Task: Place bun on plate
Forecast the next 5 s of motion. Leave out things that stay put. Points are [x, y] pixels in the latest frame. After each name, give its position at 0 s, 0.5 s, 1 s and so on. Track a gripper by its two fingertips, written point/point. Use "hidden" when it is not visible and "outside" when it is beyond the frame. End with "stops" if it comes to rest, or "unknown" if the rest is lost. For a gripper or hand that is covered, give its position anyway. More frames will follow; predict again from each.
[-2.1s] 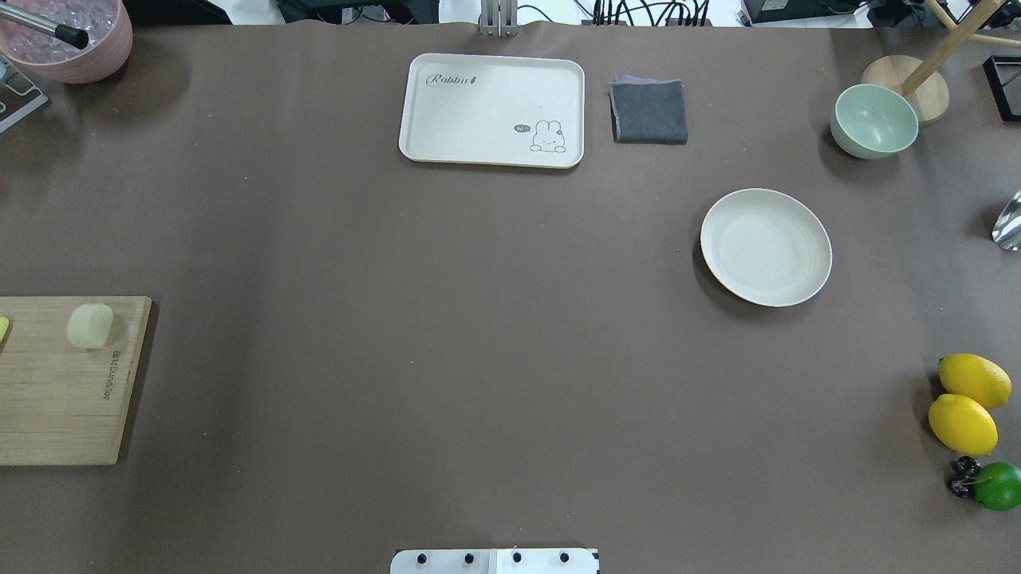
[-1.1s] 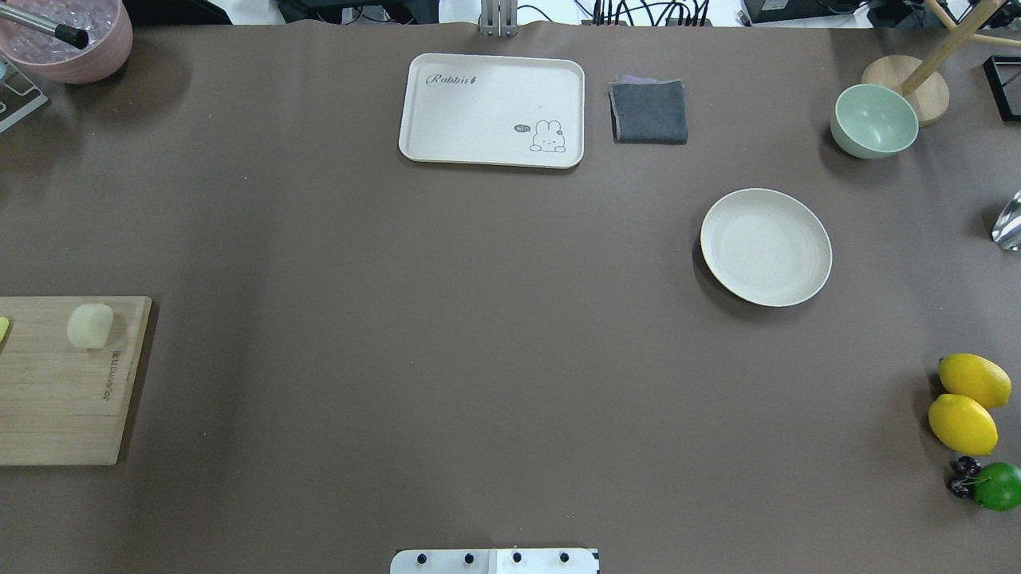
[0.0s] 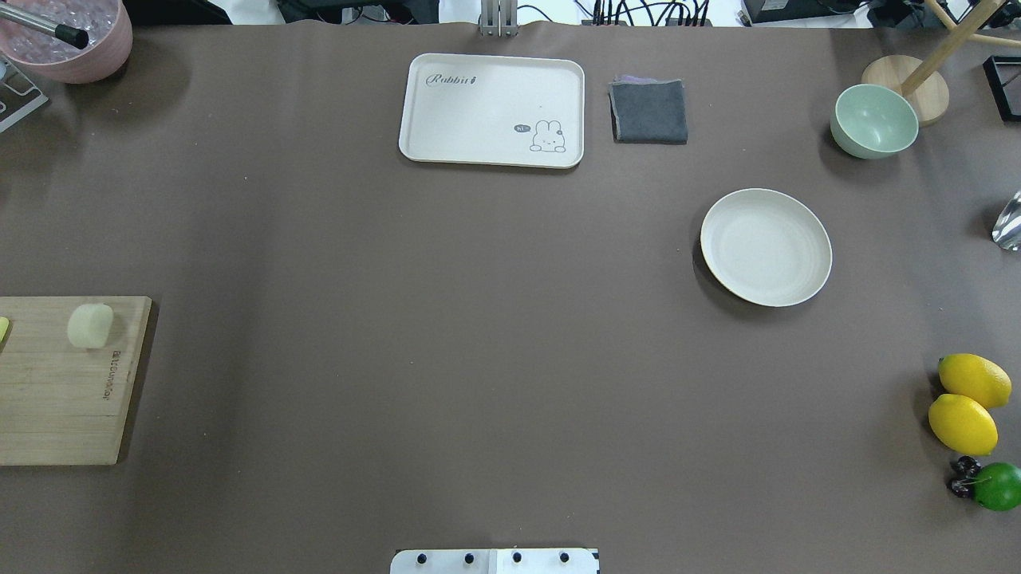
robot's right gripper: outside outside outside outside outside outside outside outside outside [985, 222]/outside [883, 216]/[935, 215]

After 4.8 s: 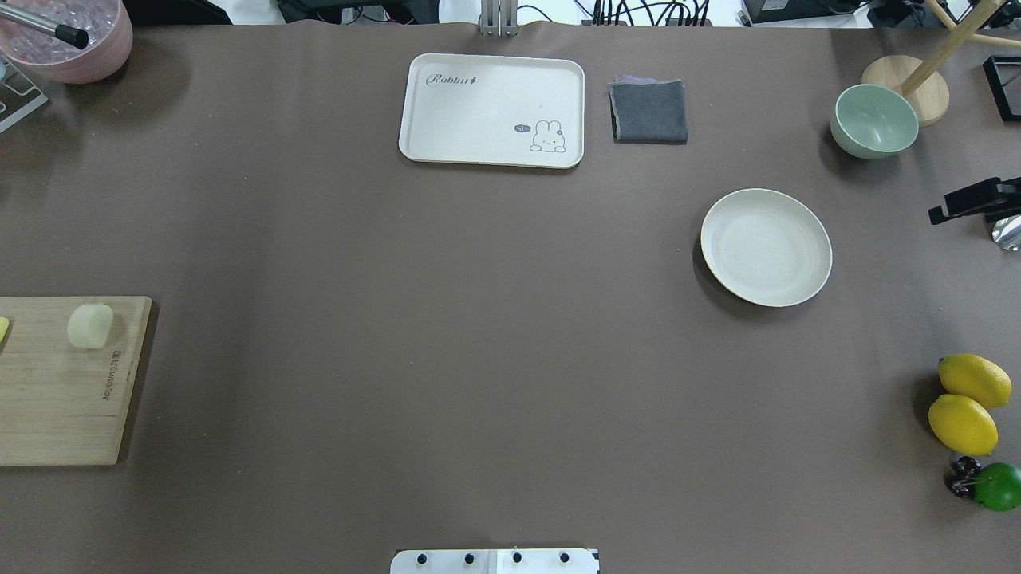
round cream plate: [766, 247] [766, 247] [766, 247] [766, 247] [766, 266] [739, 252] [650, 233] [539, 237] [487, 273] [481, 293] [484, 293]
robot's right gripper: [927, 217]/[978, 215] [848, 227]/[900, 227] [816, 261]/[869, 260] [809, 277]/[860, 276] [815, 274]/[826, 275] [800, 260]/[805, 261] [713, 233]/[715, 234] [585, 249]/[587, 250] [541, 294]/[543, 295] [544, 300]/[546, 300] [537, 291]/[566, 299]

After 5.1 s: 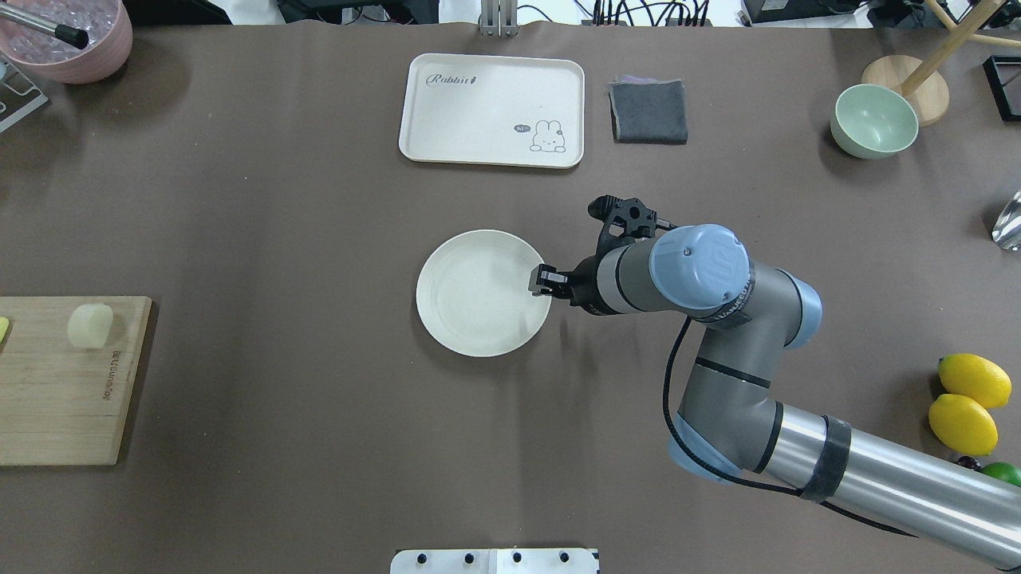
pale steamed bun: [91, 325] [91, 325] [91, 325] [91, 325] [91, 325] [91, 325] [91, 325] [91, 325] [93, 325] [122, 302] [182, 261]
robot's left gripper: outside outside [3, 270]/[58, 272] [36, 298]/[93, 302] [59, 313]/[114, 318] [67, 316]/[111, 321] [72, 322]/[108, 325] [72, 325]/[100, 328] [76, 324]/[101, 326] [104, 303]/[127, 305] [204, 245]/[231, 245]
robot's right gripper: [536, 288]/[569, 297] [546, 264]/[600, 280] [600, 265]/[655, 278] stops

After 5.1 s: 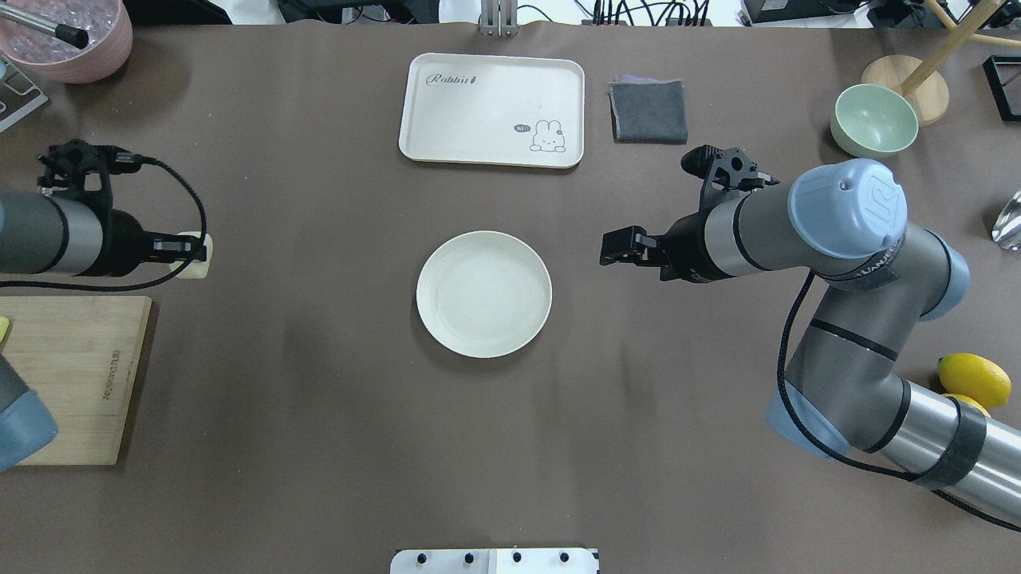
pale steamed bun: [191, 255] [389, 289] [475, 312] hidden hidden [491, 305] stops
robot's left gripper: [223, 243]/[250, 243] [381, 284]/[407, 280] [458, 312]/[483, 308] [479, 308]/[503, 304] [481, 303]/[505, 300] [461, 292]/[512, 287] [387, 218]/[448, 223] [210, 164]/[275, 173] outside/[42, 154] outside outside
robot's right gripper: [604, 259]/[659, 273] [615, 254]/[669, 268] [675, 245]/[729, 260] [733, 251]/[788, 261] [734, 251]/[788, 262] [729, 250]/[783, 260] [741, 245]/[795, 256] [799, 243]/[854, 254] [931, 251]/[991, 258] outside outside

